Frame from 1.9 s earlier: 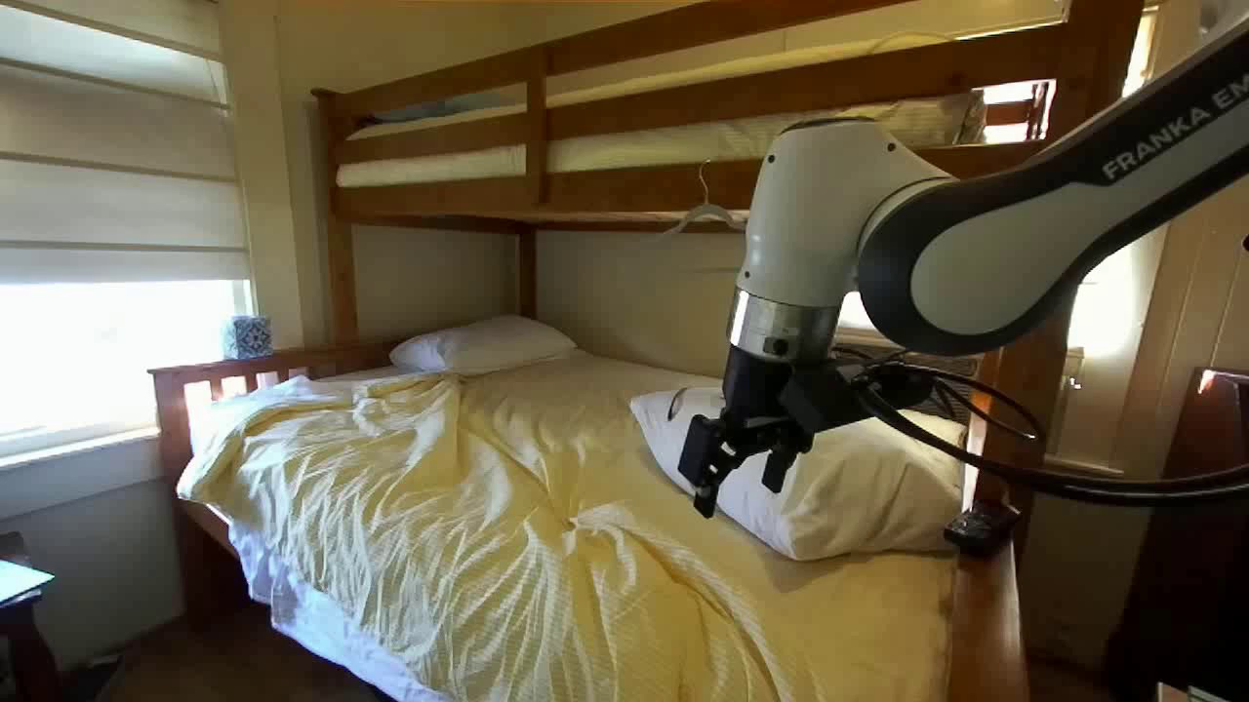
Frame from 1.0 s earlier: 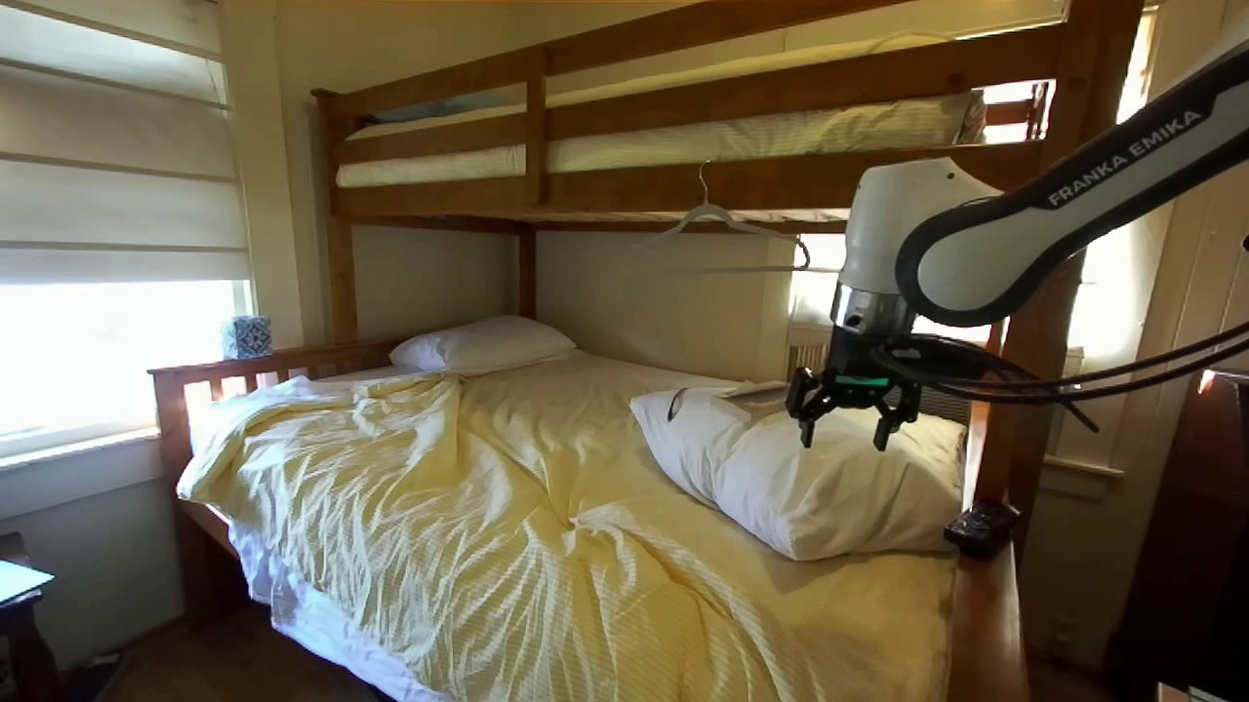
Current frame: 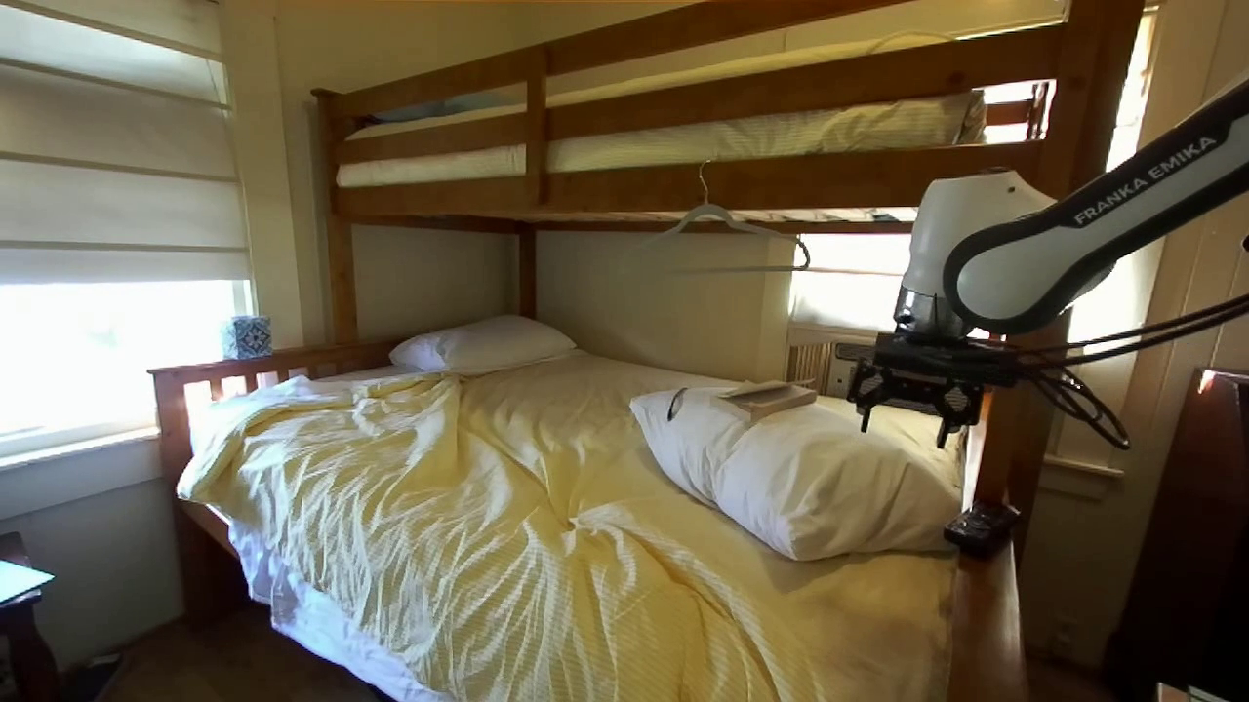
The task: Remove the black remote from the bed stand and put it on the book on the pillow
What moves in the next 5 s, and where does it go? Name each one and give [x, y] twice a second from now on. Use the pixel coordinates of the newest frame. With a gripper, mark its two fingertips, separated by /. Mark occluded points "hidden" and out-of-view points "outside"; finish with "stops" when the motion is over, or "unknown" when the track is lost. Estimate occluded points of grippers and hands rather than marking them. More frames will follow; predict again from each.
black remote control: [982, 526] [982, 526] [982, 526] [982, 526] [982, 526] [982, 526] [982, 526] [982, 526] [982, 526] [978, 523] [943, 489]
gripper: [936, 443]/[866, 429] [980, 456]/[915, 434] [1015, 471]/[954, 446] [1019, 475]/[957, 451] [1026, 498]/[960, 477] [1022, 514]/[954, 493] [1008, 521]/[940, 501] [1005, 531]/[937, 511] [1008, 539]/[939, 518] [993, 540]/[949, 526] [966, 513]/[923, 500]

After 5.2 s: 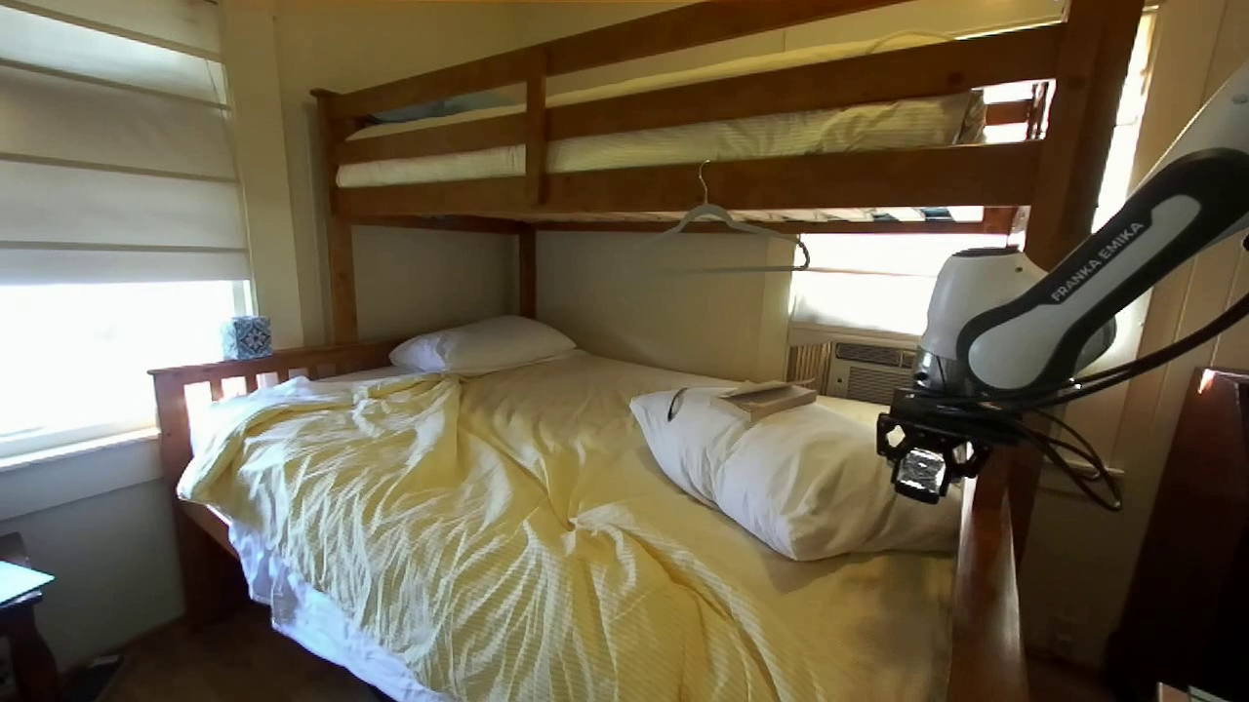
black remote control: [923, 470] [879, 472] [818, 441] [756, 401] [730, 374] [725, 364] [724, 363] [734, 358] [747, 353] [754, 361] [763, 370]
gripper: [937, 491]/[895, 479] [890, 496]/[847, 488] [876, 491]/[834, 482] [755, 418]/[724, 402] [738, 397]/[710, 382] [734, 382]/[714, 363] [731, 384]/[713, 364] [731, 376]/[719, 355] [755, 365]/[744, 344] [758, 371]/[749, 350] [766, 376]/[755, 355]

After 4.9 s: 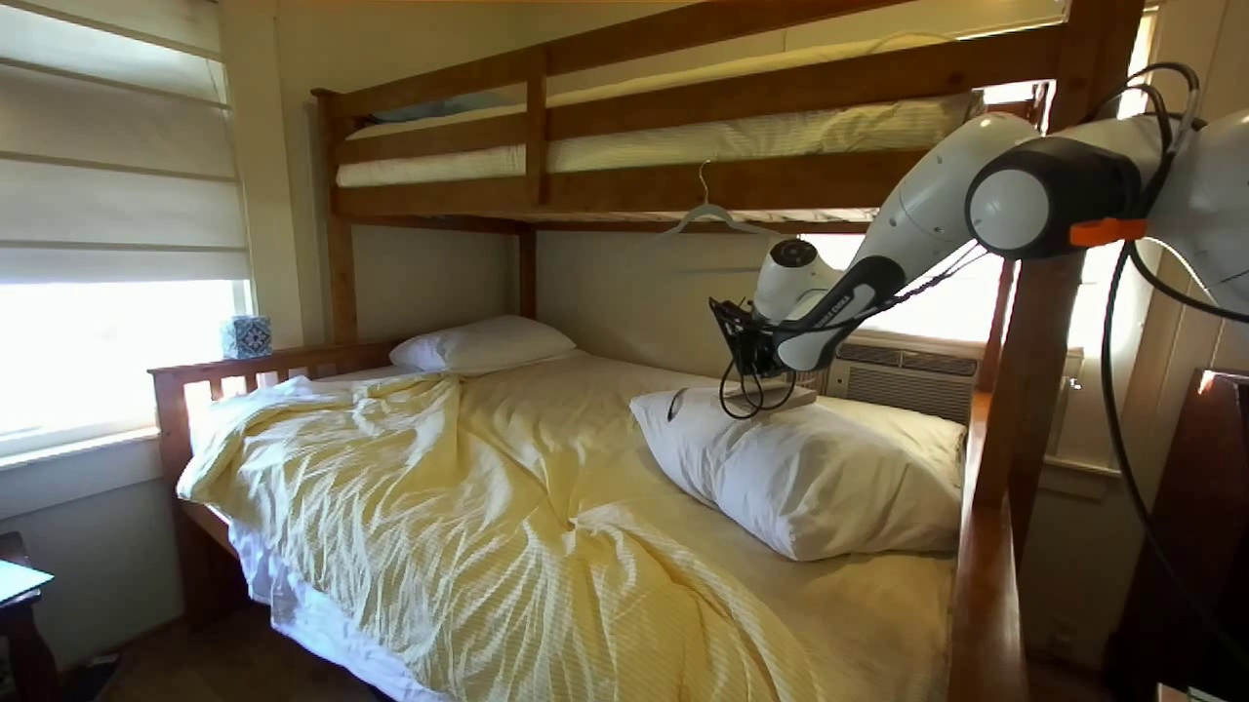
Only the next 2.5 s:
black remote control: [761, 367] [769, 378] [776, 390] stops
gripper: [764, 375]/[754, 354] [772, 380]/[760, 360] [780, 391]/[767, 372] [785, 395]/[766, 367] [752, 391]/[730, 359] [684, 405]/[650, 371]

